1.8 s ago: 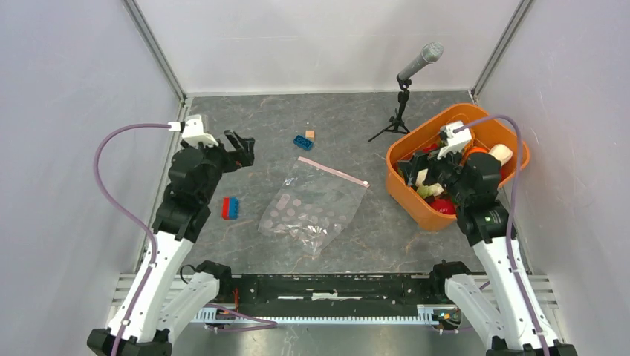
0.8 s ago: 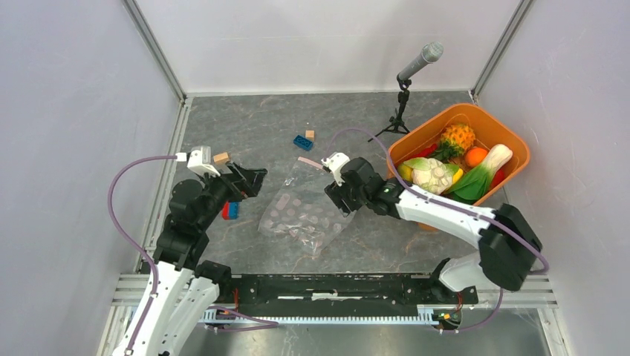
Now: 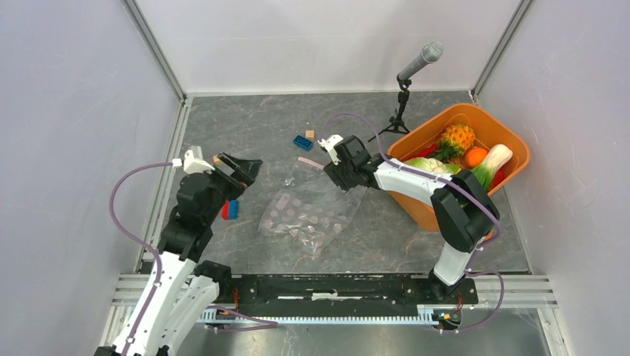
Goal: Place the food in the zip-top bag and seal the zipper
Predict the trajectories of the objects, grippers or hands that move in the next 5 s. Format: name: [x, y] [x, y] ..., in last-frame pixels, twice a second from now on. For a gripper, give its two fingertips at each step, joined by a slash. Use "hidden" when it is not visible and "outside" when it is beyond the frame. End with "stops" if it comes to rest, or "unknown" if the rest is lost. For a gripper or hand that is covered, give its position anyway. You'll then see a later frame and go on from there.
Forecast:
clear zip-top bag with pink zipper: [312, 206] [312, 206] [312, 206] [312, 206] [312, 206] [308, 206] [306, 208] [305, 208] [305, 210] [303, 214] [302, 216]
robot's left gripper: [243, 175]/[259, 161] [224, 168]/[231, 150] [208, 167]/[209, 149] [220, 167]/[233, 148] [218, 168]/[230, 150] [219, 170]/[241, 156] [248, 181]/[271, 175] [254, 211]/[275, 204] [258, 224]/[278, 215] [258, 212]/[278, 203] [255, 212]/[275, 203]
robot's right gripper: [342, 184]/[356, 172] [338, 184]/[352, 172] [335, 184]/[350, 172] [334, 175]/[349, 163] [338, 180]/[347, 172] [342, 180]/[342, 180] [340, 183]/[347, 177] [339, 185]/[346, 179] [340, 183]/[340, 183] [344, 183]/[344, 183] [350, 201]/[364, 193]

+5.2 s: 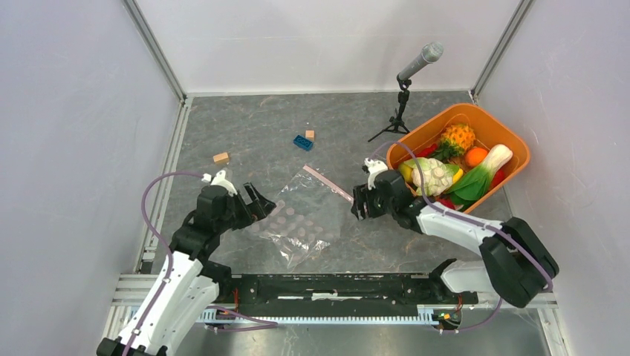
clear zip-top bag with pink zipper: [302, 216] [306, 216] [306, 216] [306, 216] [310, 213] [319, 205] [328, 198] [334, 201] [324, 221] [325, 225] [326, 227]
robot's left gripper: [253, 214]/[274, 205] [254, 225]/[275, 215] [255, 223]/[275, 213] [255, 223]/[276, 213] [259, 214]/[279, 205] [275, 180]/[290, 175] [275, 169]/[290, 165] [276, 169]/[291, 164] [283, 192]/[297, 185] [302, 205]/[317, 196] [306, 198]/[319, 188]
robot's right gripper: [352, 210]/[369, 204] [347, 224]/[364, 224] [341, 221]/[355, 224] [344, 216]/[346, 216] [344, 204]/[344, 204] [342, 201]/[342, 201] [340, 180]/[340, 180] [342, 213]/[342, 213] [345, 219]/[345, 219] [345, 224]/[345, 224] [347, 227]/[347, 227]

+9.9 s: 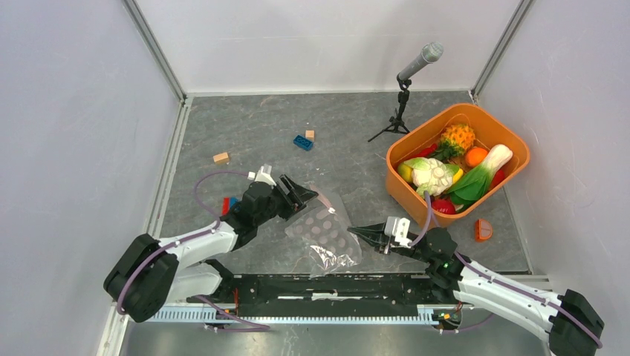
clear zip-top bag with pink zipper: [325, 231] [324, 231] [324, 234] [326, 238] [328, 235] [324, 223] [300, 179] [294, 185] [294, 195] [296, 197] [298, 200]
robot's left gripper: [305, 204]/[316, 193] [305, 200]/[316, 190] [308, 203]/[318, 194] [320, 199]/[327, 192] [328, 201]/[330, 199] [327, 185]/[327, 185] [306, 147]/[306, 147] [310, 199]/[310, 199] [319, 200]/[319, 200] [325, 204]/[325, 204] [327, 207]/[327, 207]
robot's right gripper: [346, 229]/[346, 229] [346, 229]/[346, 229] [346, 230]/[346, 230] [345, 230]/[345, 230] [345, 230]/[345, 230] [342, 243]/[345, 226] [340, 204]/[356, 184] [340, 198]/[356, 192] [331, 203]/[343, 202] stops

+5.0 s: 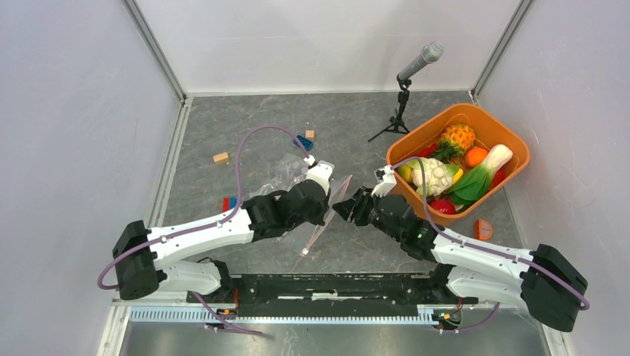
clear zip-top bag with pink zipper: [297, 200] [302, 199] [306, 198] [309, 197] [314, 195] [315, 188] [312, 187] [309, 187] [314, 184] stops
robot's left gripper: [327, 207]/[327, 207] [325, 206]/[325, 206] [322, 211]/[333, 217] [317, 215]/[328, 219] [322, 216]/[334, 221] [318, 202]/[318, 202] [310, 182]/[310, 182] [306, 192]/[306, 192] [314, 198]/[314, 198] [317, 195]/[317, 195] [319, 197]/[319, 197]
robot's right gripper: [334, 205]/[342, 205] [335, 207]/[335, 207] [337, 205]/[337, 205] [339, 205]/[339, 205] [342, 204]/[342, 204] [349, 200]/[349, 200] [349, 191]/[349, 191] [352, 192]/[352, 192] [344, 193]/[349, 190] [352, 185]/[364, 180] [413, 159]/[446, 161]

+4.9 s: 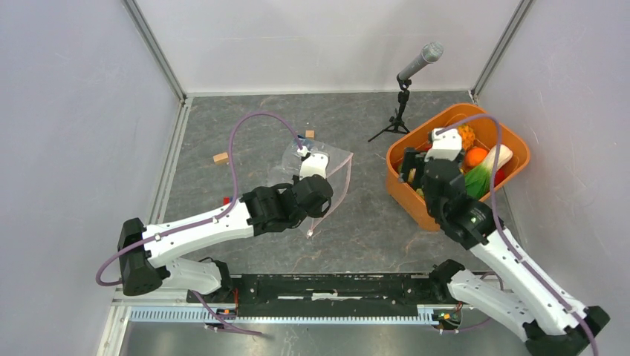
toy cauliflower: [430, 176] [430, 176] [425, 172] [425, 171] [426, 171] [426, 171] [424, 169] [419, 165] [426, 154] [430, 142] [397, 157]
robot's right gripper: [406, 159]/[436, 160] [424, 174]/[454, 178] [428, 171]/[436, 173] [436, 168]/[436, 168] [422, 166]/[447, 169] [431, 159]/[460, 166] [431, 165]/[453, 177] [427, 163]/[433, 166] [439, 162]/[442, 163] [442, 141]/[445, 142] [410, 155]/[412, 154]

